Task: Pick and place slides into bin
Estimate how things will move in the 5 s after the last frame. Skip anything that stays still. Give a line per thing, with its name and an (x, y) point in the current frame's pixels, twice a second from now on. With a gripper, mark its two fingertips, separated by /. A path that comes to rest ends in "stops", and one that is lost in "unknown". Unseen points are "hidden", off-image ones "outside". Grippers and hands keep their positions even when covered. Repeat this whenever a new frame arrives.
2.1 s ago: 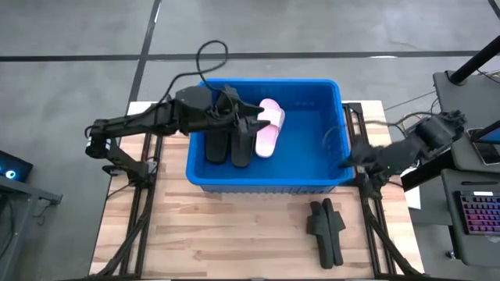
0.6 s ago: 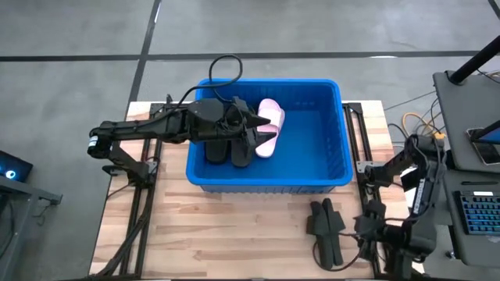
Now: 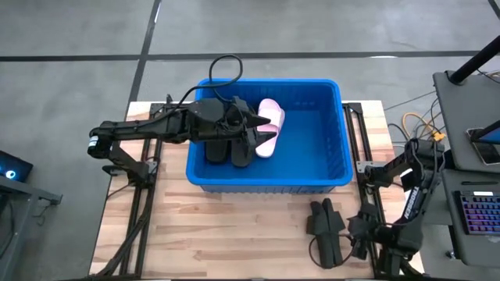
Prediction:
black slide sandal: (335, 231) (337, 231) (338, 232) (344, 229) (352, 225) (352, 226) (346, 218) (333, 179) (325, 144) (317, 110) (308, 107)
robot's left gripper: (270, 122)/(276, 133) (270, 122)/(276, 133) (271, 121)/(277, 132) (271, 121)/(277, 132) (271, 121)/(277, 132) (271, 121)/(277, 132) (271, 121)/(277, 132) (269, 119)/(275, 130) (265, 114)/(270, 127) (246, 98)/(251, 114) (231, 83)/(239, 99)
robot's right gripper: (345, 235)/(348, 222) (342, 230)/(345, 220) (343, 226)/(344, 224) (351, 223)/(351, 223) (359, 214)/(359, 214) (356, 215)/(356, 215) (351, 210)/(351, 210) (340, 162)/(340, 162) (344, 119)/(344, 119) (327, 95)/(327, 95) (310, 96)/(310, 96)

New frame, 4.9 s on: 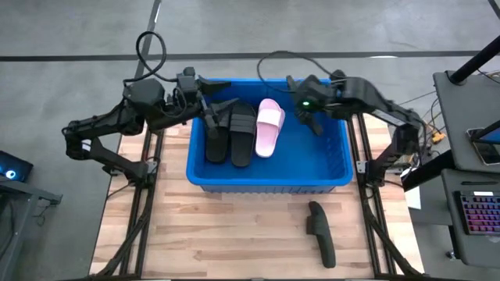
black slide sandal: (307, 105) (310, 119) (307, 123) (305, 125) (302, 130) (298, 133) stops
robot's left gripper: (232, 84)/(239, 98) (227, 79)/(237, 95) (228, 78)/(238, 95) (227, 77)/(237, 93) (227, 79)/(237, 95) (228, 80)/(237, 96) (228, 81)/(238, 97) (237, 85)/(246, 101) (243, 89)/(251, 105) stops
robot's right gripper: (312, 94)/(312, 94) (317, 110)/(317, 110) (315, 114)/(315, 114) (310, 116)/(311, 116) (306, 121)/(310, 115) (302, 121)/(310, 112) (309, 104)/(319, 96) (320, 131)/(326, 122) (326, 197)/(326, 184) (330, 238)/(330, 223) (321, 247)/(319, 233)

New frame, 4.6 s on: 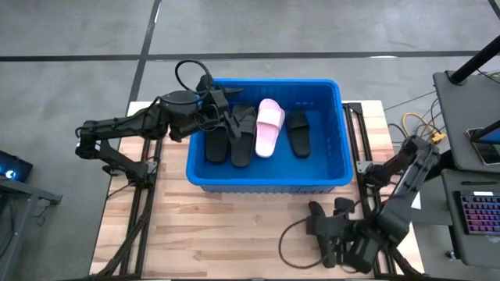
black slide sandal: (322, 233) (322, 233) (324, 233) (328, 233) (332, 234) (334, 238) (338, 216) (340, 160) (327, 140) (314, 125) (308, 126)
robot's left gripper: (244, 91)/(253, 106) (245, 91)/(254, 107) (245, 91)/(254, 107) (245, 92)/(254, 107) (245, 92)/(254, 107) (245, 92)/(254, 107) (245, 91)/(254, 107) (245, 91)/(254, 106) (244, 86)/(254, 102) (235, 76)/(246, 93) (228, 73)/(239, 90)
robot's right gripper: (328, 241)/(328, 226) (319, 247)/(317, 233) (313, 242)/(311, 230) (319, 233)/(316, 222) (320, 221)/(320, 220) (322, 221)/(322, 221) (325, 202)/(325, 202) (338, 134)/(338, 134) (321, 123)/(321, 123) (306, 109)/(306, 109) (294, 111)/(294, 111)

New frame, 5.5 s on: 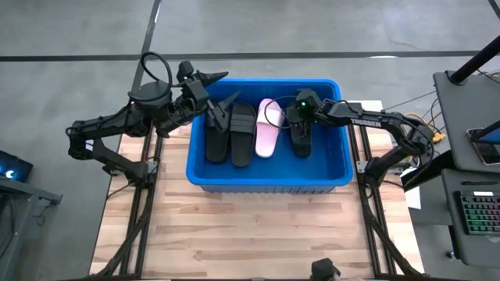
robot's left gripper: (228, 73)/(239, 90) (228, 77)/(238, 94) (225, 76)/(236, 93) (225, 76)/(236, 93) (224, 73)/(235, 90) (232, 74)/(242, 91) (235, 71)/(246, 87) (236, 74)/(248, 88) (243, 78)/(254, 92) (265, 96)/(267, 99) (246, 120)/(246, 120)
robot's right gripper: (291, 111)/(291, 111) (291, 116)/(291, 112) (293, 121)/(293, 113) (292, 123)/(294, 116) (290, 113)/(290, 107) (316, 134)/(316, 134) (335, 148)/(335, 148) (335, 150)/(335, 150) (335, 149)/(335, 149) (335, 148)/(335, 148) (334, 143)/(334, 143)

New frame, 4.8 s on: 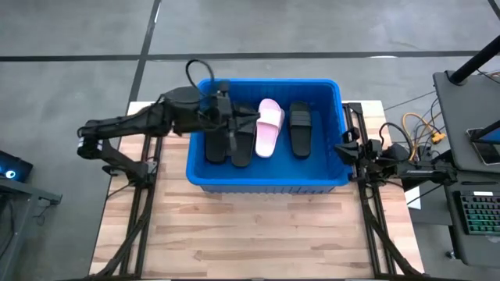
robot's left gripper: (261, 115)/(261, 115) (223, 129)/(223, 129) (201, 138)/(201, 138) (191, 154)/(191, 154) (197, 160)/(197, 160) (195, 160)/(195, 160) (200, 163)/(200, 163) stops
robot's right gripper: (334, 146)/(334, 146) (335, 136)/(335, 136) (333, 135)/(333, 135) (330, 141)/(330, 141) (323, 150)/(323, 150) (324, 154)/(324, 154) (322, 157)/(322, 157) (321, 157)/(321, 157) (328, 153)/(328, 153) stops

